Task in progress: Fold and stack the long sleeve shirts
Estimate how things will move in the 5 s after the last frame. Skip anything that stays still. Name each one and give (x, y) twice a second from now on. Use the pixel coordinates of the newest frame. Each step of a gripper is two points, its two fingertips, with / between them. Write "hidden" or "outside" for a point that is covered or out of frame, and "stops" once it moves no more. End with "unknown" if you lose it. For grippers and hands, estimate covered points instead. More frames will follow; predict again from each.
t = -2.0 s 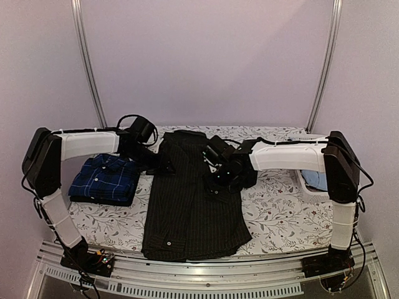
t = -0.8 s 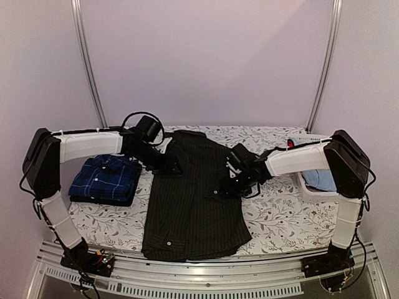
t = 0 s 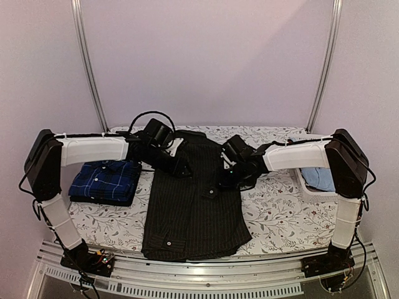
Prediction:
robot's left gripper: (183, 174)/(193, 175) (197, 173)/(208, 178) (201, 173)/(211, 178) (206, 170)/(206, 170) (194, 191)/(194, 191) (179, 195)/(179, 195) (177, 200)/(177, 200) (177, 203)/(177, 203) (176, 202)/(176, 202) (177, 201)/(177, 201) (183, 193)/(183, 193)
robot's right gripper: (217, 186)/(217, 186) (211, 172)/(211, 172) (208, 169)/(208, 169) (212, 159)/(221, 162) (227, 131)/(234, 133) (219, 155)/(226, 156) (219, 141)/(226, 142) (222, 147)/(230, 148) (225, 149)/(234, 149) (227, 150)/(229, 151) (233, 142)/(233, 142)

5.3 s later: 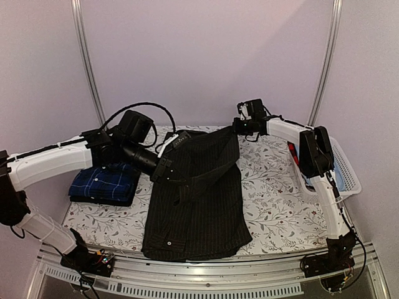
black pinstriped shirt: (196, 197) (195, 199) (195, 199) (197, 199) (199, 200) (202, 201) (202, 201) (205, 199) stops
robot's left gripper: (190, 182)/(190, 182) (192, 159)/(192, 159) (183, 182)/(183, 182) (186, 184)/(186, 184) (189, 180)/(189, 180) (189, 182)/(189, 182) (191, 180)/(191, 180) (198, 180)/(198, 180) (205, 184)/(205, 184) (215, 166)/(215, 166) (207, 140)/(207, 140)
robot's right gripper: (233, 128)/(233, 128) (233, 127)/(240, 129) (218, 127)/(224, 128) (214, 144)/(218, 146) (227, 153)/(233, 154) (230, 147)/(237, 148) (232, 146)/(235, 147) (233, 141)/(240, 142) (230, 131)/(242, 134) (239, 119)/(256, 122) (243, 153)/(262, 154)

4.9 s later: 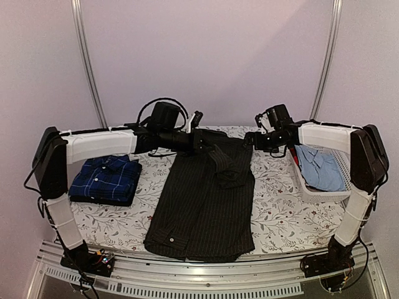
black pinstriped shirt: (206, 198) (206, 198) (206, 198) (206, 198) (206, 198) (208, 194) (206, 191) (202, 188) stops
robot's left gripper: (213, 148)/(213, 148) (206, 151)/(206, 151) (210, 142)/(210, 142) (213, 145)/(215, 145) (193, 165)/(201, 163) (184, 193)/(193, 192) (185, 182)/(192, 181) (193, 174)/(203, 175) (233, 203)/(243, 209) (245, 234)/(255, 242) (232, 230)/(241, 238)
robot's right gripper: (242, 146)/(261, 147) (226, 158)/(244, 154) (219, 164)/(235, 156) (212, 157)/(217, 154) (230, 164)/(231, 164) (233, 172)/(233, 172) (234, 168)/(234, 168) (238, 123)/(238, 123) (263, 103)/(264, 103) (272, 105)/(272, 105) (273, 110)/(273, 110)

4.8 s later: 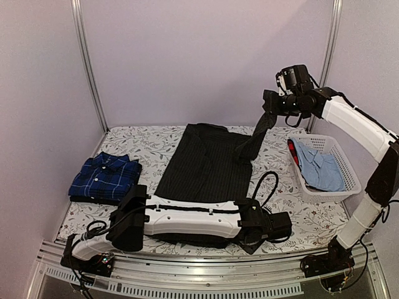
black pinstriped shirt: (204, 186) (204, 186) (202, 184) (198, 180) (193, 175) (191, 173) (190, 172) (189, 173) (188, 177) (187, 180) (185, 186)
robot's left gripper: (238, 232)/(248, 241) (234, 231)/(239, 236) (221, 227)/(221, 227) (189, 220)/(189, 220) (182, 222)/(182, 222) (181, 223)/(181, 223) (175, 225)/(175, 225) (168, 228)/(168, 228) (163, 232)/(163, 232) (154, 235)/(162, 236) (163, 207)/(174, 207)
robot's right gripper: (272, 107)/(273, 107) (273, 111)/(274, 111) (260, 101)/(260, 101) (214, 87)/(214, 87) (200, 78)/(200, 78) (202, 72)/(202, 72) (196, 59)/(197, 59) (188, 70)/(188, 70) (187, 73)/(187, 73) (194, 98)/(194, 98) (212, 112)/(213, 112)

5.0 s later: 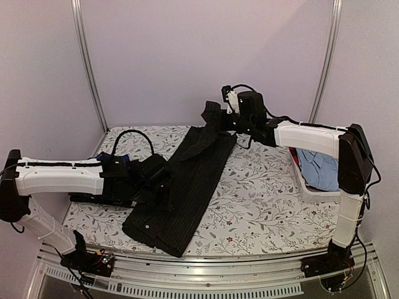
black pinstriped shirt: (185, 186) (185, 189) (191, 188) (206, 189) stops
robot's left gripper: (163, 205)/(174, 205) (162, 192)/(169, 192) (178, 196)/(183, 196) (192, 196)/(198, 196) (186, 166)/(193, 165) (189, 170)/(197, 168) (190, 174)/(197, 172) (191, 180)/(199, 178) (195, 184)/(201, 181) (197, 179)/(203, 177) (197, 179)/(203, 176)
robot's right gripper: (213, 116)/(214, 116) (223, 158)/(223, 158) (236, 150)/(236, 150) (241, 144)/(241, 144) (222, 143)/(223, 143) (225, 173)/(236, 176) (235, 166)/(248, 168) (236, 178)/(247, 177) (238, 181)/(238, 181) (231, 175)/(231, 175) (232, 212)/(239, 210)

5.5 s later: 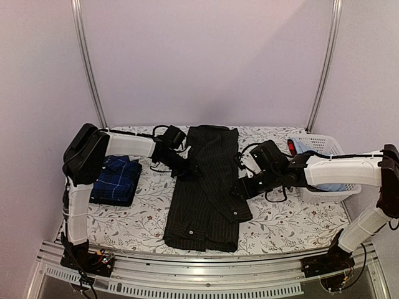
robot's left gripper: (196, 179)/(203, 177) (195, 180)/(202, 177) (195, 179)/(203, 177) (195, 179)/(202, 176) (193, 177)/(200, 174) (192, 173)/(199, 171) (189, 168)/(197, 165) (191, 168)/(197, 166) (194, 165)/(194, 165) (189, 167)/(189, 167) (185, 161)/(189, 160)
robot's right gripper: (230, 194)/(242, 189) (224, 217)/(235, 210) (228, 218)/(233, 214) (222, 206)/(222, 206) (213, 211)/(214, 211) (214, 196)/(223, 192) (219, 165)/(227, 166) (222, 150)/(229, 153) (219, 154)/(226, 157) (219, 157)/(225, 160) (220, 152)/(225, 154)

